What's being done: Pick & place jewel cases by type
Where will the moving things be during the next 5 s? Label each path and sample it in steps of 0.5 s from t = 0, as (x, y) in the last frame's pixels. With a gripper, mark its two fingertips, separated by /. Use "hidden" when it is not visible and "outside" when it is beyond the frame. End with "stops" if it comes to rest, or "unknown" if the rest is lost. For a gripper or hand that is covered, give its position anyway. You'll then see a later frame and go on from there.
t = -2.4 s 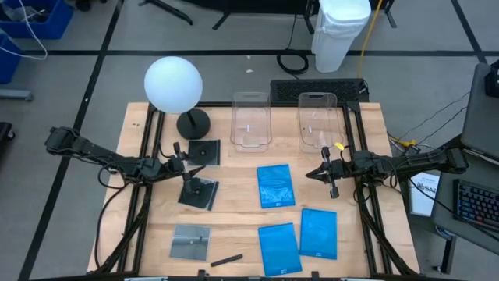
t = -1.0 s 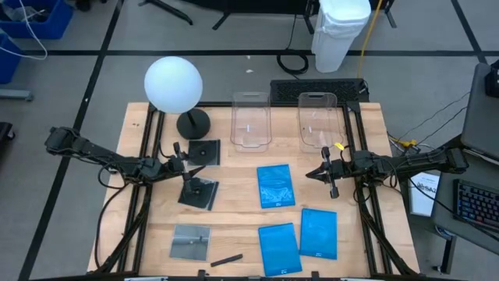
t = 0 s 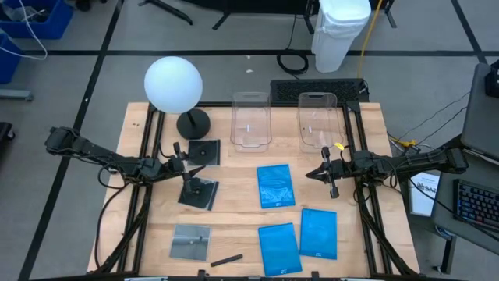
robot's left gripper: (205, 157)/(207, 166) (205, 157)/(207, 166) (205, 155)/(207, 164) (205, 154)/(207, 164) (204, 154)/(207, 162) (208, 167)/(208, 175) (234, 179)/(234, 188) (252, 195)/(252, 204) (253, 183)/(255, 191) stops
robot's right gripper: (306, 178)/(306, 178) (306, 178)/(306, 178) (306, 178)/(306, 178) (306, 177)/(306, 177) (306, 177)/(306, 177) (307, 173)/(307, 173) (307, 173)/(307, 173) (307, 173)/(307, 173) (299, 181)/(299, 180) (295, 193)/(294, 187) (285, 189)/(283, 178)

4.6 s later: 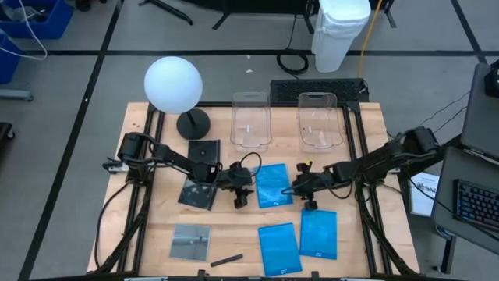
blue plastic disc case: (274, 186) (272, 185) (271, 184) (281, 192) (289, 197) (289, 196) (286, 195) (286, 193) (288, 194) stops
robot's left gripper: (253, 184)/(254, 192) (253, 184)/(254, 192) (254, 183)/(256, 192) (258, 184)/(259, 192) (259, 186)/(259, 195) (261, 185)/(262, 193) (261, 182)/(262, 190) (270, 186)/(270, 194) (268, 190)/(267, 198) stops
robot's right gripper: (294, 192)/(293, 185) (284, 189)/(282, 178) (284, 190)/(281, 181) (270, 190)/(269, 179) (277, 189)/(276, 178) (295, 210)/(292, 199) (297, 216)/(295, 205) (293, 196)/(293, 185) (306, 195)/(308, 185) (306, 195)/(307, 185) (300, 188)/(302, 178)

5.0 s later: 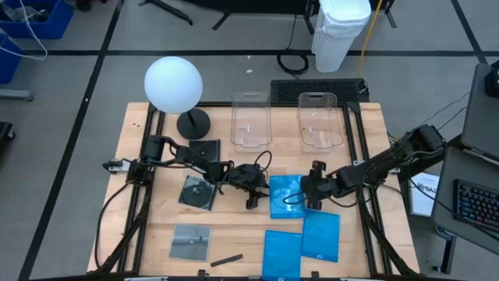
blue plastic disc case: (287, 197) (286, 197) (286, 197) (286, 197) (285, 197) (281, 198) (281, 198) (278, 200) (278, 202) (277, 201) (274, 200)
robot's right gripper: (301, 188)/(302, 177) (300, 190)/(302, 179) (300, 190)/(301, 180) (290, 190)/(291, 179) (286, 192)/(286, 180) (283, 189)/(283, 178) (282, 189)/(283, 177) (274, 193)/(274, 182) (270, 194)/(270, 183) stops

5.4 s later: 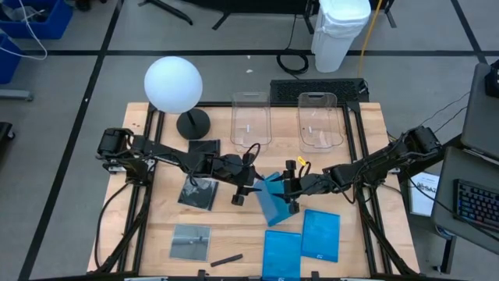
blue plastic disc case: (274, 200) (274, 200) (274, 200) (274, 200) (274, 200) (274, 199) (272, 200) (271, 198) (276, 185) (284, 162) (293, 143)
robot's left gripper: (265, 181)/(262, 190) (264, 184)/(261, 193) (266, 176)/(262, 184) (261, 174)/(255, 183) (263, 178)/(257, 186) (268, 175)/(261, 183) (267, 178)/(261, 185) (259, 185)/(258, 187) (256, 178)/(255, 178) (257, 152)/(257, 152) (264, 130)/(264, 131)
robot's right gripper: (270, 193)/(270, 181) (270, 193)/(269, 181) (270, 193)/(269, 181) (270, 193)/(269, 181) (270, 193)/(269, 181) (270, 192)/(270, 180) (270, 192)/(270, 180) (270, 192)/(269, 180) (274, 187)/(274, 175) (291, 172)/(294, 160) (299, 165)/(303, 153)

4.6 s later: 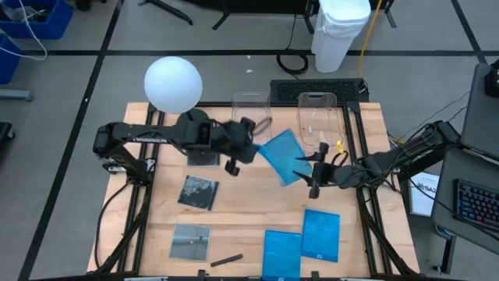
blue plastic disc case: (285, 157) (295, 139) (296, 119) (295, 114) (295, 117) (294, 122) (288, 126) (282, 131) (277, 134) (286, 128) (309, 116)
robot's left gripper: (260, 145)/(260, 146) (264, 129)/(264, 129) (262, 125)/(262, 125) (263, 123)/(263, 124) (260, 129)/(260, 130) (260, 132)/(260, 132) (259, 134)/(259, 134) (259, 135)/(258, 135) (259, 129)/(259, 133) (266, 116)/(267, 122) (257, 112)/(259, 118)
robot's right gripper: (293, 171)/(296, 159) (300, 164)/(304, 152) (314, 140)/(321, 129) (318, 133)/(326, 125) (312, 136)/(319, 126) (301, 145)/(305, 130) (299, 145)/(302, 129) (287, 147)/(289, 134) (287, 138)/(287, 137) (292, 128)/(292, 127) (312, 121)/(312, 120)

